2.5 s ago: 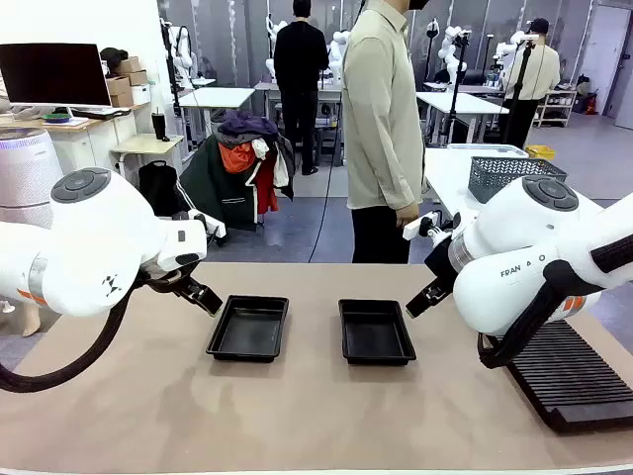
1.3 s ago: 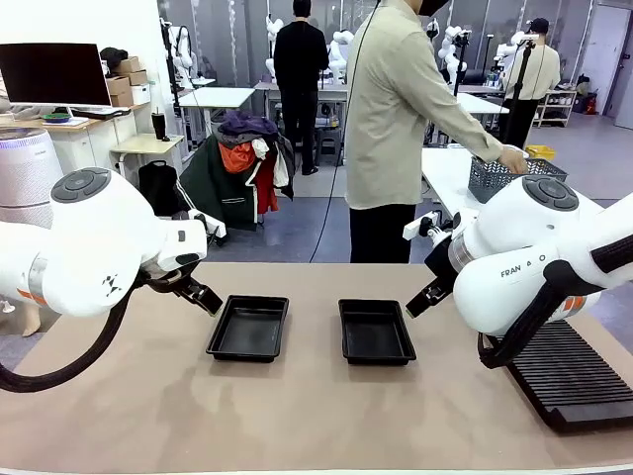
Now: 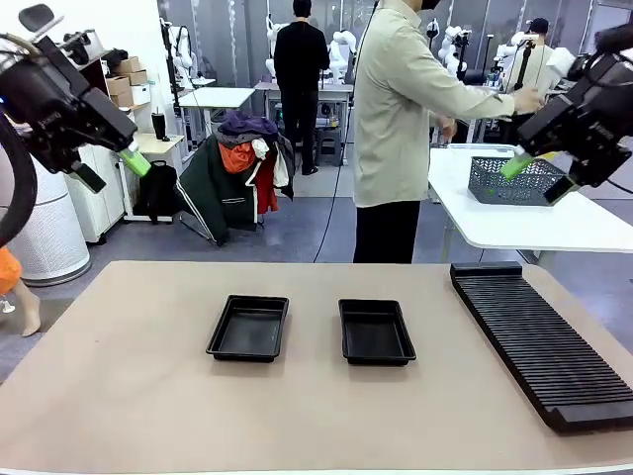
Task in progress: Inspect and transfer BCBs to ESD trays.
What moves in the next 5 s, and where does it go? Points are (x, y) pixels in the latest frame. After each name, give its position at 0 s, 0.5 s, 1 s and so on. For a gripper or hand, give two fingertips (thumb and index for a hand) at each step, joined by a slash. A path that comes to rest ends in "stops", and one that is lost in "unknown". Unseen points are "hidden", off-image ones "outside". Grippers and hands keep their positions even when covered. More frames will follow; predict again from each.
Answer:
green circuit board: (534, 104) (507, 101) (504, 107) (500, 122) (501, 122) (501, 114) (496, 119) (494, 124) (509, 108) stops
hand on the left: (540, 98)/(543, 104) (512, 91)/(517, 97) (509, 96)/(515, 105) (481, 126)/(483, 133) (491, 122)/(493, 126) (499, 114)/(503, 118) (495, 119)/(499, 125) (493, 124)/(497, 132) (504, 103)/(509, 118) (504, 106)/(508, 118) (505, 109)/(507, 118)
hand on the right: (454, 130)/(449, 139) outside (504, 94)/(511, 97) (498, 114)/(509, 110) (493, 116)/(501, 118) (490, 107)/(496, 111) (484, 111)/(490, 116) (483, 113)/(489, 118) outside outside outside
robot's left gripper: (141, 171)/(102, 187) (121, 141)/(81, 165) (115, 129)/(70, 155) (110, 116)/(64, 143) (110, 108)/(59, 133) (103, 104)/(49, 128) (102, 100)/(48, 122) (101, 100)/(47, 121) (101, 99)/(47, 121) (104, 92)/(47, 115) (106, 92)/(49, 115)
robot's right gripper: (548, 200)/(509, 175) (573, 173)/(539, 134) (596, 140)/(563, 96) (631, 113)/(595, 69) outside/(604, 71) outside/(614, 72) stops

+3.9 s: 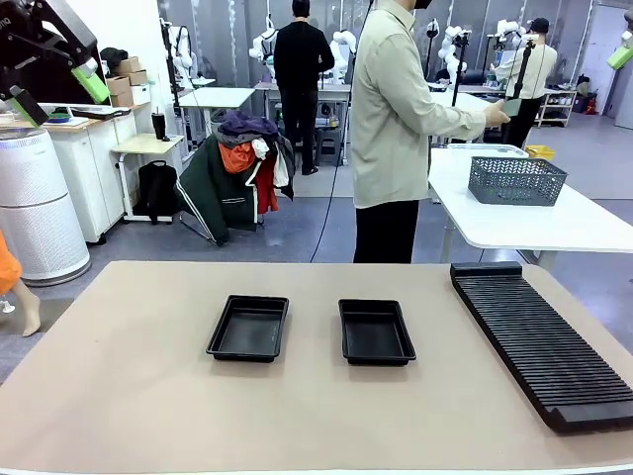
green circuit board: (509, 108) (510, 108) (510, 108) (497, 101) (460, 135) (461, 191) (516, 264) (521, 294) (520, 302) stops
hand on the left: (503, 102)/(509, 118) (504, 105)/(508, 118) (505, 108)/(507, 118) (494, 99)/(500, 109) (450, 128)/(452, 146) (391, 193)/(392, 210) (344, 228)/(338, 237) (326, 238)/(317, 245) (320, 239)/(311, 245) (315, 239)/(306, 245) (317, 248)/(310, 255)
hand on the right: outside outside outside (477, 91)/(485, 89) (456, 126)/(463, 128) (467, 181)/(474, 185) (515, 249)/(524, 257) (519, 279)/(527, 288) (519, 289)/(528, 297) (519, 292)/(529, 301) (489, 247)/(497, 255)
robot's left gripper: (101, 100)/(47, 121) (103, 93)/(47, 116) (106, 92)/(49, 116) (105, 87)/(47, 110) (103, 80)/(43, 102) stops

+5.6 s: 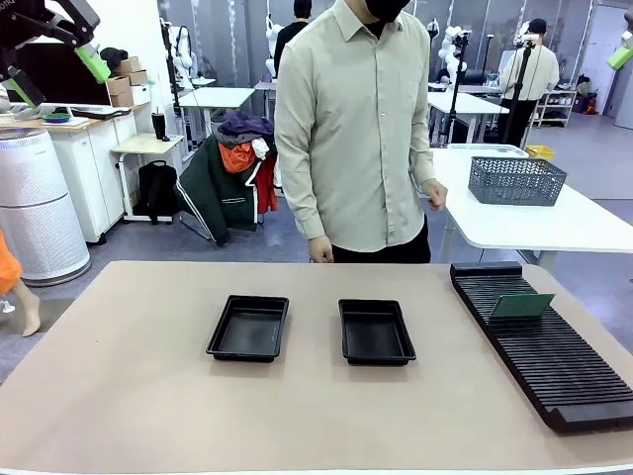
hand on the left: (330, 259)/(324, 266) (351, 259)/(345, 267) (391, 244)/(386, 252) (462, 170)/(461, 177) (510, 159)/(509, 166) (512, 175)/(517, 181) (510, 158)/(515, 164) (507, 128)/(512, 136) (503, 111)/(508, 120) (500, 117)/(506, 126) (478, 138)/(478, 145)
hand on the right: (431, 202)/(437, 209) (418, 198)/(421, 203) outside outside outside outside outside outside (497, 108)/(506, 108) (497, 114)/(508, 111) (493, 127)/(510, 121)
robot's right gripper: outside/(611, 71) outside/(611, 71) outside/(616, 89) (629, 140)/(601, 144) (603, 186)/(597, 208) (573, 225)/(589, 255) (552, 248)/(575, 279) (530, 268)/(551, 298) (520, 280)/(538, 310) stops

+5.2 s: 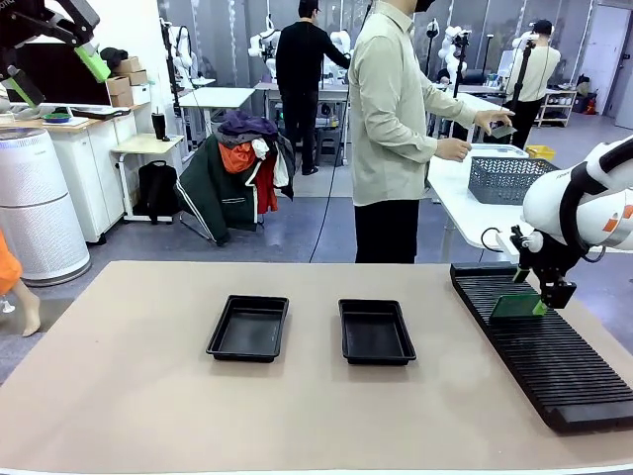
green circuit board: (522, 306) (522, 306) (522, 306) (522, 306) (522, 306) (522, 305) (521, 304) (522, 303) (523, 301) (541, 274) (564, 240)
green circuit board: (502, 131) (501, 132) (499, 132) (498, 128) (497, 127) (496, 128) (495, 129) (497, 127) (504, 122) (501, 119) (496, 117)
hand on the left: (470, 146)/(467, 153) (478, 139)/(476, 146) (487, 132)/(486, 139) (494, 127)/(494, 134) (496, 126)/(496, 133) (496, 126)/(497, 134) (496, 127)/(497, 135) (497, 125)/(498, 135) (499, 117)/(502, 134) (496, 116)/(499, 131) (491, 116)/(495, 129)
hand on the right: (491, 132)/(511, 125) (490, 129)/(505, 126) (490, 126)/(498, 127) (486, 121)/(493, 124) (485, 119)/(492, 123) outside outside outside outside outside outside
robot's right gripper: (518, 284)/(535, 312) (514, 288)/(530, 313) (518, 290)/(532, 311) (520, 295)/(532, 311) (520, 299)/(529, 312) (521, 301)/(527, 309) (522, 301)/(525, 305) (523, 304)/(524, 304) (525, 301)/(526, 302) (548, 262)/(548, 263) (587, 213)/(588, 214)

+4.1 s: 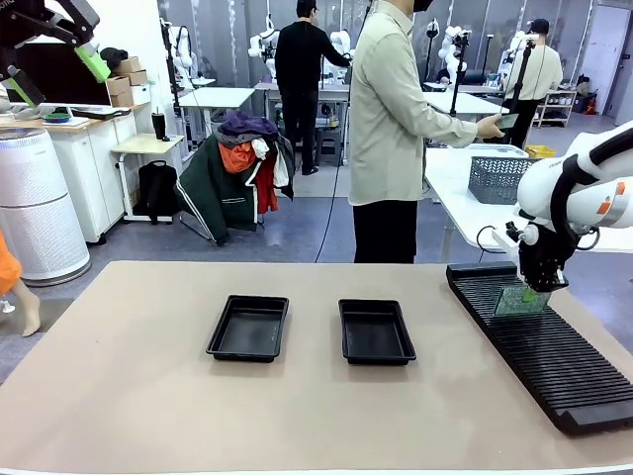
green circuit board: (523, 301) (546, 267) (569, 234) (591, 200) (590, 200) (590, 200) (574, 201) (527, 210) (446, 229) (370, 247) (312, 267)
green circuit board: (505, 121) (500, 118) (496, 116) (491, 114) (476, 116) (485, 137) hidden hidden hidden hidden hidden
hand on the left: (500, 116)/(502, 134) (495, 116)/(498, 131) (490, 116)/(494, 128) (486, 116)/(490, 126) (465, 121)/(472, 131) (435, 175)/(435, 186) (403, 221)/(399, 230) (390, 228)/(385, 235) (397, 215)/(393, 224) (408, 202)/(407, 212) outside
hand on the right: outside outside outside (472, 120)/(481, 116) (470, 116)/(480, 110) (477, 139)/(486, 136) (481, 153)/(489, 153) (481, 152)/(489, 153) outside outside outside
robot's right gripper: (526, 298)/(527, 299) (557, 250)/(558, 251) (591, 208)/(592, 209) (597, 201)/(598, 202) (595, 201)/(595, 202) (595, 201)/(596, 202) (583, 201)/(584, 201) (538, 210)/(538, 211) (456, 229)/(456, 228) (364, 249)/(364, 248) (299, 267)/(298, 266)

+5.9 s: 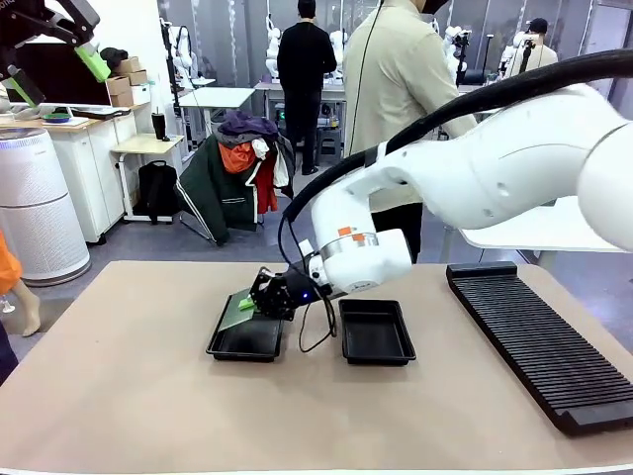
green circuit board: (237, 310) (232, 320) (232, 320) (234, 322) (236, 325) (239, 328) (244, 332) (251, 335) stops
robot's right gripper: (242, 307)/(241, 306) (236, 317)/(236, 316) (237, 316)/(236, 315) (238, 317)/(237, 316) (244, 320)/(243, 320) (248, 327)/(237, 317) (265, 324)/(237, 304) (294, 296)/(253, 283) (302, 273)/(257, 265) stops

